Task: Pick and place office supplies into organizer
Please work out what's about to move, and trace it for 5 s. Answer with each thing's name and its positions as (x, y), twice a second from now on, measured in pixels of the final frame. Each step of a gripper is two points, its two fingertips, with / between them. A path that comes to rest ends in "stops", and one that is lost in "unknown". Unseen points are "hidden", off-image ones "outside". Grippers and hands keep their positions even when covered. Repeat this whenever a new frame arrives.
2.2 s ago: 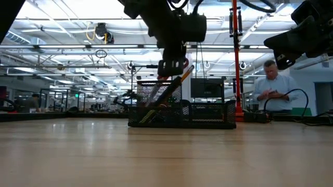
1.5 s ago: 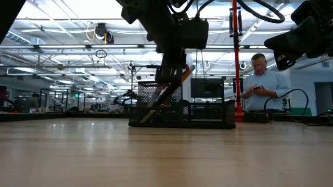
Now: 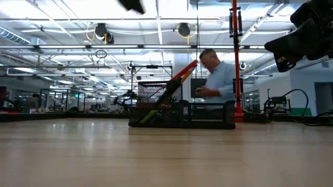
red-handled scissors: (173, 80) (173, 80) (173, 80) (173, 80) (173, 80) (173, 80) (173, 80) (173, 80) (172, 79) (170, 73) (171, 67)
robot's left gripper: (146, 13)/(147, 14) (138, 31)/(137, 31) (134, 49)/(134, 49) (134, 61)/(134, 61) stops
robot's right gripper: (265, 47)/(265, 48) (257, 42)/(255, 45) (237, 31)/(234, 41) (204, 47)/(204, 43) (198, 21)/(205, 26) (196, 48)/(204, 54) (193, 53)/(200, 60) (193, 58)/(200, 65) (192, 61)/(197, 65) (191, 58)/(192, 59) (186, 48)/(187, 48)

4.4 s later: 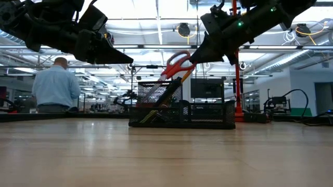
red-handled scissors: (170, 74) (170, 68) (170, 70) (169, 79) (168, 84) stops
black mesh desk organizer: (180, 109) (179, 109) (179, 109) (175, 109) (172, 109) stops
robot's left gripper: (134, 60)/(134, 60) (134, 62)/(133, 62) (133, 63)/(133, 63) (133, 63)/(133, 63) (133, 63)/(133, 63) (131, 69)/(131, 69) (132, 68)/(132, 68) (132, 68)/(132, 68) (131, 69)/(131, 69) (131, 69)/(131, 69) (130, 71)/(130, 71)
robot's right gripper: (192, 60)/(193, 62) (186, 49)/(187, 49) (188, 50)/(189, 51) (182, 63)/(182, 64) (177, 57)/(183, 58) (192, 37)/(193, 40) (212, 85)/(212, 85) (216, 114)/(216, 114) (212, 109)/(212, 109) (245, 59)/(245, 59) outside

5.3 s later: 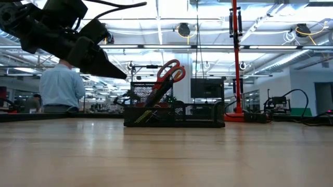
pink sticky note pad: hidden hidden hidden hidden hidden hidden (312, 116) (271, 100) (230, 84) (204, 78) (197, 87)
robot's right gripper: outside outside outside outside outside outside outside (303, 34)/(303, 34) (221, 41)/(221, 41) (216, 64)/(216, 64) (206, 73)/(206, 73)

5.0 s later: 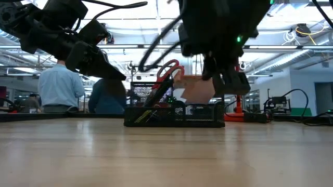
red-handled scissors: (165, 85) (165, 85) (167, 82) (170, 79) stops
black mesh desk organizer: (172, 108) (172, 108) (174, 107) (178, 107) stops
pink sticky note pad: (197, 87) (201, 105) (202, 109) (203, 113) (205, 120) stops
robot's left gripper: (127, 78)/(127, 78) (128, 78)/(127, 78) (127, 79)/(127, 79) (127, 79)/(127, 79) (127, 79)/(127, 79) (127, 79)/(127, 79) (125, 30)/(124, 30) outside outside (84, 9)/(84, 9) (101, 39)/(101, 39)
robot's right gripper: (206, 73)/(206, 73) (212, 93)/(212, 93) (211, 106)/(211, 106) (214, 103)/(214, 101) (217, 99)/(216, 96) (215, 100)/(214, 97) (201, 20)/(201, 20) (249, 56)/(249, 56) (247, 49)/(247, 49) (257, 44)/(257, 44) (255, 42)/(255, 42)

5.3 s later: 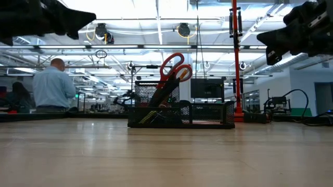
robot's left gripper: (96, 16)/(96, 16) (81, 20)/(81, 20) (75, 36)/(75, 36) (77, 43)/(77, 43) (76, 39)/(76, 39) stops
robot's right gripper: (257, 38)/(257, 38) (258, 45)/(258, 45) (259, 45)/(259, 45) (261, 44)/(261, 44) (262, 47)/(262, 47) stops

